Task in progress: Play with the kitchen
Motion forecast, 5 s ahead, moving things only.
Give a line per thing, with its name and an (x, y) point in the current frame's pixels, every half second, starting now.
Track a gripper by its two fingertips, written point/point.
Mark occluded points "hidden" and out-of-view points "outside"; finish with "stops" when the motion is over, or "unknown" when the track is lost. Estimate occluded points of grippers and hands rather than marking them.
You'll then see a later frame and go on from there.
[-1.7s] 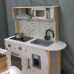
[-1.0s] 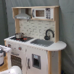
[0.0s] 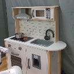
gripper: (4, 47)/(8, 48) (3, 48)/(7, 50) (3, 49)/(8, 52) (4, 50)/(8, 54) (4, 52)/(8, 56) (5, 52)/(9, 57) (7, 52)/(10, 57) (8, 53)/(11, 59) (9, 54)/(11, 60) (10, 54)/(11, 60) (11, 53)/(12, 60)

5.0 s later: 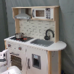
gripper: (11, 53)/(12, 60) (14, 52)/(15, 59) (17, 51)/(17, 58) (13, 52)/(14, 58) (12, 52)/(14, 58) (11, 52)/(13, 58) (10, 51)/(13, 57) (9, 50)/(12, 56) (8, 49)/(12, 54) (7, 49)/(11, 53) (7, 49)/(11, 53)

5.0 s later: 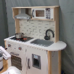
gripper: (7, 49)/(11, 53) (7, 49)/(12, 52) (9, 49)/(13, 51) (14, 50)/(18, 52) (16, 49)/(21, 51) (16, 47)/(21, 49) (17, 47)/(22, 48) (13, 47)/(19, 48) (12, 45)/(17, 46) (11, 42)/(16, 44) (11, 40)/(16, 41)

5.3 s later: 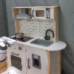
gripper: (12, 38)/(17, 40) (13, 36)/(18, 37) (15, 33)/(20, 34) (17, 30)/(21, 31) (19, 27)/(23, 28) (20, 25)/(25, 26) (22, 23)/(26, 23) (24, 22)/(28, 22) (26, 20)/(31, 20) (27, 19)/(33, 19) (28, 18)/(33, 19)

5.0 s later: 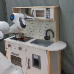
gripper: (28, 18)/(33, 19) (30, 17)/(35, 17) (27, 19)/(33, 19) (25, 20)/(30, 21) (23, 22)/(28, 22) (21, 22)/(26, 23) (17, 22)/(22, 23) (13, 23)/(18, 25) (10, 25)/(14, 26) (6, 25)/(10, 27) (3, 28)/(8, 30)

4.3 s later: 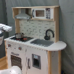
gripper: (7, 25)/(12, 26) (4, 27)/(8, 29) (3, 29)/(8, 32) (5, 29)/(8, 33) (6, 29)/(9, 33) (7, 29)/(9, 34) (8, 29)/(10, 35) (10, 29)/(11, 34) (12, 28)/(12, 34) (13, 28)/(12, 34) (13, 29)/(12, 35)

